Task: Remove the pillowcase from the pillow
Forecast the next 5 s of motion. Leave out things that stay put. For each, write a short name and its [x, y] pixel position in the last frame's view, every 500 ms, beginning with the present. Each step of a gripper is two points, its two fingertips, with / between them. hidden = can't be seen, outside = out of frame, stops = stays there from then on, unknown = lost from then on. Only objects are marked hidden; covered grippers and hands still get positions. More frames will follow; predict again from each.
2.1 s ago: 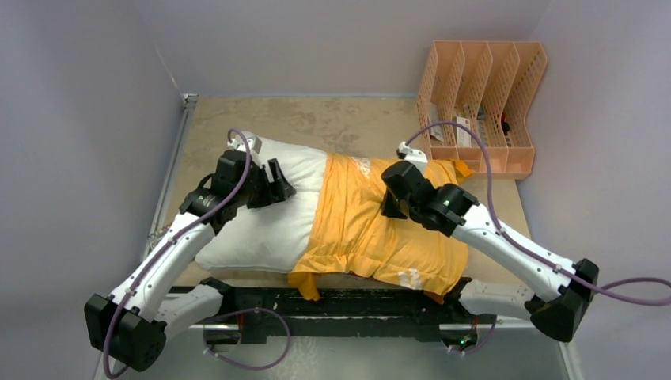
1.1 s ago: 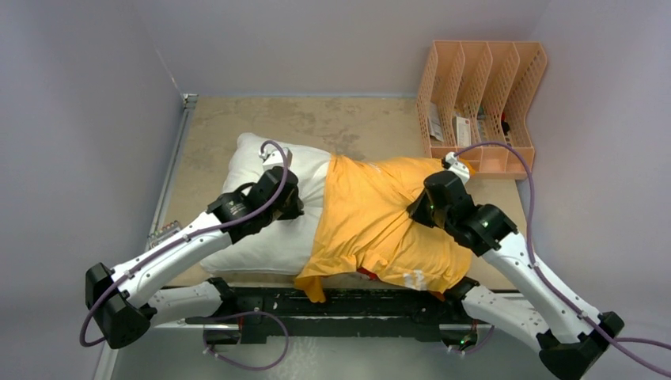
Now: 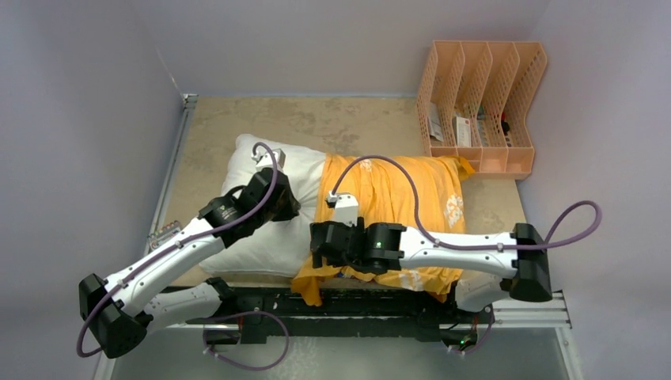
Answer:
white pillow: [338, 215] [340, 214] [341, 214] [342, 220] [345, 234] [348, 239] [348, 239] [351, 243] [356, 241] stops
orange pillowcase: [383, 224] [394, 204] [397, 200] [398, 213] [402, 232] [405, 240] [406, 241] [415, 243] [426, 245] stops
robot's left gripper: [297, 205]/[297, 205] [301, 208]/[302, 208] [295, 208]/[296, 208] [281, 203]/[304, 202] [285, 190]/[312, 188] [314, 203]/[315, 203] [312, 208]/[313, 208] [305, 217]/[306, 216] [282, 224]/[289, 222] [329, 202]/[351, 216] [333, 222]/[347, 250]
robot's right gripper: [316, 253]/[343, 248] [386, 237]/[386, 237] [380, 210]/[405, 210] [349, 149]/[375, 145] [372, 201]/[372, 201] [363, 198]/[386, 198] [349, 196]/[357, 194] [390, 190]/[390, 190] [402, 186]/[402, 186] stops

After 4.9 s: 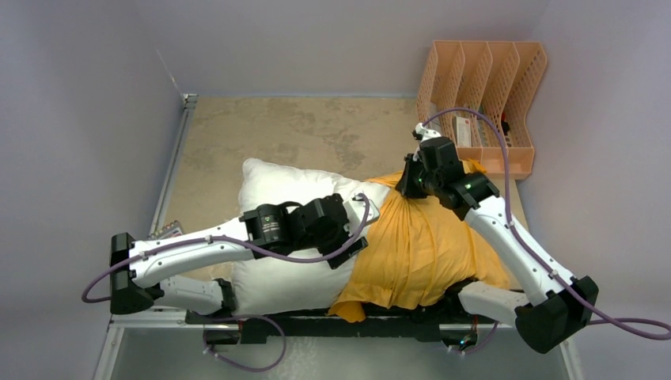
white pillow: [356, 241] [358, 237] [354, 230] [349, 224] [343, 218] [338, 220] [338, 218] [337, 217] [332, 209] [324, 200] [319, 196]
orange pillowcase: [426, 245] [421, 241] [415, 233] [410, 224] [409, 206] [409, 194] [409, 195] [409, 196] [403, 201] [386, 205] [375, 206]
robot's left gripper: [336, 225]/[351, 252] [338, 236]/[339, 238] [319, 207]/[320, 208] [319, 207]/[320, 208] [314, 205]/[315, 206] [303, 204]/[312, 212] [343, 234]/[356, 262] [337, 245]/[337, 246] [309, 210]/[309, 210] [284, 198]/[285, 199] [283, 198]/[284, 199]
robot's right gripper: [398, 187]/[398, 187] [395, 183]/[395, 183] [389, 220]/[403, 218] [347, 243]/[372, 240] [387, 234]/[387, 234] [401, 229]/[401, 229] [396, 226]/[396, 226] [398, 227]/[398, 227] [401, 217]/[401, 217] [380, 221]/[390, 220] [385, 223]/[417, 222]

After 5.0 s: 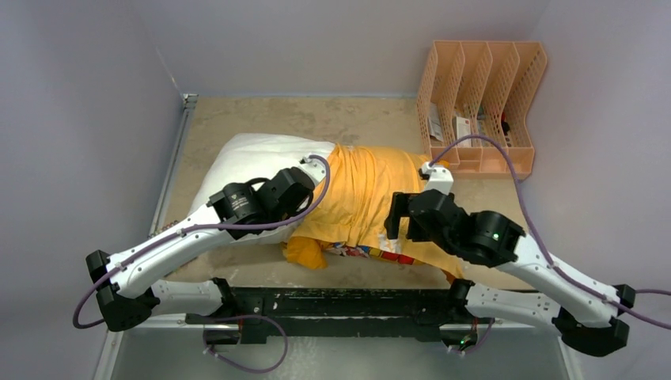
white pillow: [319, 196] [312, 189] [294, 187] [291, 187] [293, 186] [302, 185] [316, 191] [313, 193] [317, 189] [318, 185] [317, 182]
orange pillowcase: [375, 206] [369, 197] [344, 199] [337, 204] [339, 206] [353, 205] [380, 209] [374, 207] [374, 201] [373, 195] [372, 191]
robot's left gripper: [283, 198]/[284, 199] [277, 183]/[278, 184] [245, 174]/[246, 174] [244, 179]/[244, 179] [245, 174]/[245, 175] [258, 170]/[259, 171] [234, 163]/[235, 163] [266, 163]/[284, 187] [281, 193]/[293, 222] [262, 183]/[276, 214] [271, 190]/[271, 191]
robot's right gripper: [385, 223]/[418, 221] [405, 214]/[405, 214] [436, 221]/[436, 221] [362, 239]/[385, 226] [353, 249]/[370, 230] [390, 230]/[390, 230] [430, 238]/[432, 238] [417, 236]/[419, 236] [417, 224]/[419, 224] [418, 214]/[419, 214] [419, 209]/[420, 209]

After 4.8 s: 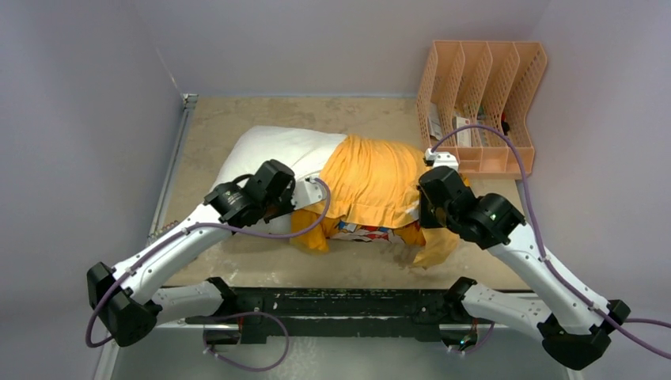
white pillow: [320, 185] [312, 176] [312, 178] [312, 180] [312, 181] [317, 182] [327, 187] [313, 197] [307, 209] [295, 220] [287, 223]
orange pillowcase: [375, 193] [367, 186] [362, 194] [364, 196] [366, 195] [373, 201] [388, 218] [356, 230] [352, 241] [339, 253] [330, 258]
robot's left gripper: [277, 201]/[278, 203] [262, 171]/[263, 172] [259, 184]/[260, 185] [260, 185]/[261, 186] [261, 183]/[262, 184] [261, 181]/[262, 182] [258, 176]/[259, 176] [244, 181]/[244, 181] [235, 152]/[260, 162] [297, 146]/[321, 155] [267, 153]/[299, 147]
robot's right gripper: [419, 212]/[420, 212] [418, 203]/[419, 203] [382, 197]/[399, 189] [317, 223]/[330, 198] [306, 203]/[318, 178] [331, 198]/[331, 198] [353, 225]/[353, 225] [342, 239]/[357, 215] [382, 202]/[411, 202] [364, 220]/[367, 219] [362, 224]/[365, 222]

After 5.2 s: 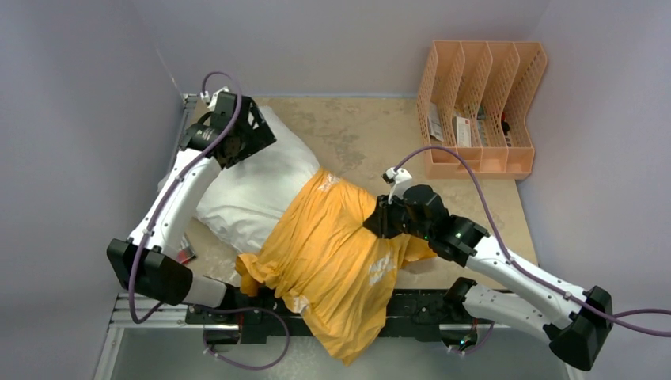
white pillow: [287, 222] [286, 223] [283, 223] [279, 222] [277, 220] [272, 222] [272, 224] [271, 225] stops
orange pillowcase: [330, 258] [330, 259] [329, 260] [328, 262] [325, 260] [324, 261] [323, 267] [320, 269] stops
robot's left gripper: [245, 156]/[273, 141] [271, 172]/[302, 165] [281, 179]/[282, 179] [271, 179]/[272, 179] [263, 178]/[264, 178] [250, 178]/[251, 178] [269, 182]/[270, 181] [260, 179]/[261, 178] stops
robot's right gripper: [364, 223]/[367, 222] [365, 222]/[368, 220] [373, 209]/[398, 202] [369, 212]/[371, 212] [399, 222]/[399, 222] [406, 211]/[419, 213] [313, 184]/[331, 180] [360, 231]/[360, 231] [331, 186]/[346, 183] [278, 186]/[295, 187] [344, 227]/[344, 227]

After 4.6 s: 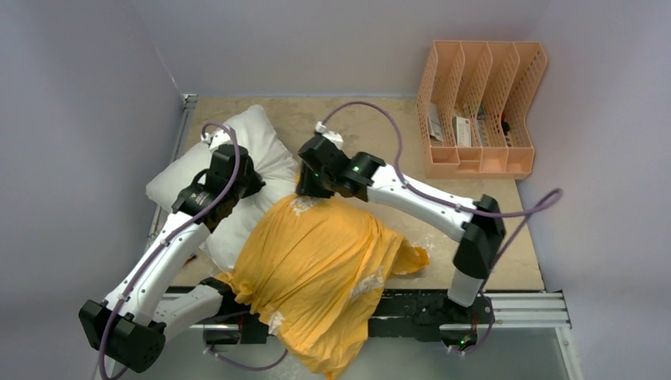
white pillow: [267, 226] [267, 226] [268, 226] [268, 226] [272, 227] [270, 226] [273, 226] [288, 229] [311, 221] [319, 201] [318, 203]
orange pillowcase: [316, 273] [316, 271] [315, 271] [316, 271] [316, 273] [316, 272] [317, 273] [328, 279] [352, 273] [370, 233] [371, 233]
robot's left gripper: [258, 177]/[259, 176] [260, 174]/[261, 173] [256, 175]/[257, 175] [257, 176]/[259, 175] [261, 171]/[262, 170] [256, 171]/[257, 170] [254, 171]/[256, 170] [230, 124]/[231, 124] [259, 127]/[277, 122] [270, 160]/[297, 155] [281, 167]/[291, 164]
robot's right gripper: [298, 191]/[307, 192] [345, 228]/[353, 229] [306, 209]/[326, 215] [319, 224]/[319, 224] [347, 236]/[347, 236] [306, 207]/[333, 218] [319, 224]/[319, 224] [373, 253]/[373, 253] [384, 252]/[384, 252] [366, 163]/[366, 163] [362, 176]/[363, 176]

